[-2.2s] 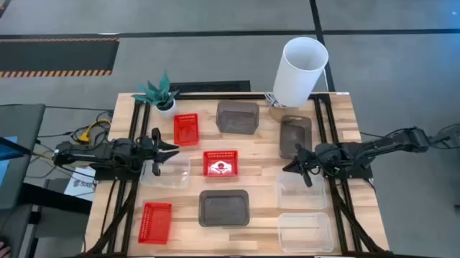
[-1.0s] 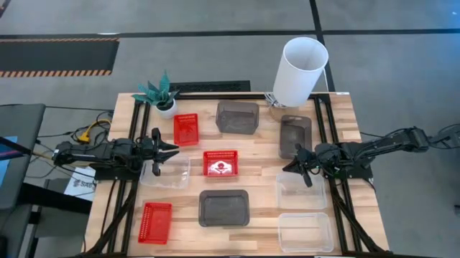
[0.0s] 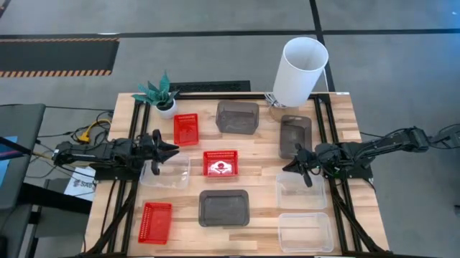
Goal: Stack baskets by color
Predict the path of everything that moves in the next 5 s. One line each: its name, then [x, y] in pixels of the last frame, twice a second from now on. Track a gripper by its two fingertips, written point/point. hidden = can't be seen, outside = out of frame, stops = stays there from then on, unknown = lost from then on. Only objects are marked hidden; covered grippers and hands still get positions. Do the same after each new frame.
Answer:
red plastic basket: [221, 163] [221, 163] [221, 163] [221, 163] [221, 163] [221, 163] [221, 163] [221, 163] [221, 163] [223, 158] [221, 140]
robot's left gripper: [180, 148]/[180, 151] [175, 136]/[176, 139] [178, 136]/[180, 142] [184, 130]/[186, 144] [198, 137]/[198, 149] [216, 139]/[214, 151] [224, 144]/[223, 155] [222, 148]/[222, 157] [219, 152]/[218, 155] [221, 150]/[221, 150] [210, 125]/[210, 125]
robot's right gripper: [283, 170]/[283, 169] [282, 150]/[282, 148] [270, 139]/[271, 136] [264, 150]/[266, 138] [277, 167]/[279, 155] [278, 168]/[279, 157] [279, 168]/[280, 157] [279, 168]/[280, 157] [279, 167]/[280, 157] [280, 166]/[281, 158] [279, 163]/[280, 155]

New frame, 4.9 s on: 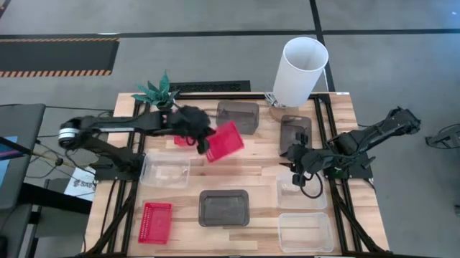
red plastic basket: [223, 141] [211, 134] [200, 127] [191, 122] [187, 122] [188, 125] [188, 126] [188, 127] stops
robot's left gripper: [215, 131]/[215, 131] [187, 114]/[187, 114] [185, 122]/[185, 122] [180, 125]/[180, 125] [174, 125]/[174, 125] [178, 127]/[178, 127] [174, 126]/[181, 127] [177, 126]/[177, 126] [177, 131]/[178, 131] [179, 127]/[189, 130] [201, 143]/[206, 152]

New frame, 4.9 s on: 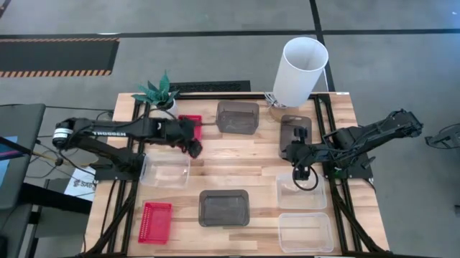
clear plastic container: [302, 191] [302, 191] [302, 191] [302, 191] [302, 191] [302, 191] [302, 191] [302, 191] [302, 191] [298, 193] [289, 186]
robot's left gripper: [195, 137]/[202, 145] [192, 162]/[193, 174] [177, 147]/[178, 159] [181, 149]/[182, 160] [182, 149]/[183, 160] [205, 150]/[204, 162] [265, 157]/[265, 170] [290, 165]/[291, 176] [285, 169]/[286, 180] [284, 175]/[284, 175] [272, 165]/[272, 165]
robot's right gripper: [282, 159]/[283, 152] [294, 177]/[295, 170] [294, 181]/[294, 174] [300, 185]/[300, 175] [299, 181]/[300, 172] [299, 183]/[299, 173] [307, 188]/[308, 179] [314, 192]/[314, 184] [317, 193]/[317, 184] [316, 191]/[317, 183] [310, 188]/[310, 180]

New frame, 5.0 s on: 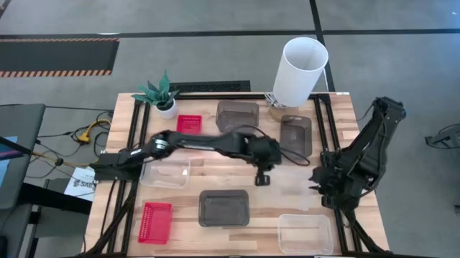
clear plastic container: [289, 186] [239, 167] [194, 162] [170, 163] [165, 164] [167, 168] [169, 170] [170, 170] [171, 167] stops
robot's left gripper: [272, 165]/[272, 165] [222, 143]/[222, 143] [170, 144]/[170, 144] [152, 147]/[152, 147] [152, 144]/[152, 144] [158, 147]/[158, 147] [160, 151]/[160, 151] [162, 150]/[162, 150] [161, 149]/[161, 149] [162, 149]/[162, 150] [166, 140]/[166, 149]
robot's right gripper: [310, 188]/[310, 180] [304, 181]/[303, 171] [300, 180]/[300, 172] [293, 167]/[293, 159] [290, 161]/[291, 154] [290, 162]/[291, 155] [291, 166]/[291, 159] stops

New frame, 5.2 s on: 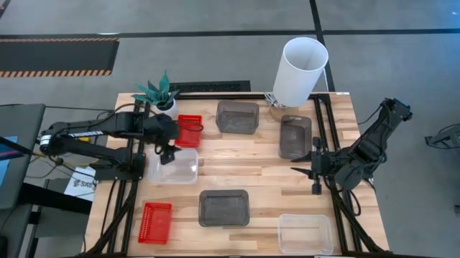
gray plastic container: [224, 208] [224, 208] [224, 208] [224, 208] [224, 208] [223, 211] [241, 180] [239, 123] [234, 107] [231, 109] [229, 113]
robot's left gripper: [180, 140]/[182, 150] [214, 162]/[213, 172] [224, 180]/[223, 190] [225, 184]/[224, 193] [227, 190]/[226, 198] [230, 193]/[230, 193] [248, 160]/[248, 160] [244, 100]/[244, 100] [237, 93]/[237, 93] [231, 94]/[231, 94] [230, 100]/[230, 100]

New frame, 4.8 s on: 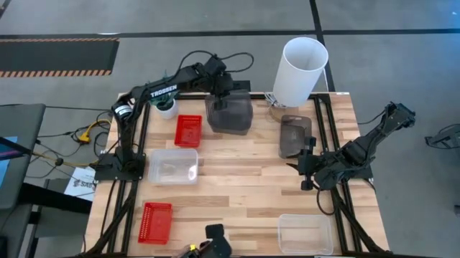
gray plastic container: [229, 111] [229, 116] [229, 120] stops
gray plastic container: [295, 138] [295, 138] [295, 138] [295, 138] [295, 138] [295, 138] [292, 140] [285, 144] [279, 148] [261, 143] [246, 135]
robot's left gripper: [229, 94]/[229, 94] [232, 104]/[232, 104] [233, 105]/[233, 107] [236, 95]/[236, 106] [218, 114]/[218, 125] [211, 138]/[210, 150] [201, 156]/[199, 171] [208, 174]/[207, 188] [213, 173]/[212, 187] [213, 160]/[214, 174] [202, 136]/[204, 151]
robot's right gripper: [286, 163]/[287, 157] [287, 166]/[287, 159] [287, 166]/[287, 159] [290, 165]/[292, 152] [295, 155]/[299, 143] [307, 135]/[319, 129] [306, 137]/[318, 134] [305, 139]/[307, 138] [291, 139]/[291, 139] [267, 128]/[267, 128] [238, 108]/[238, 108]

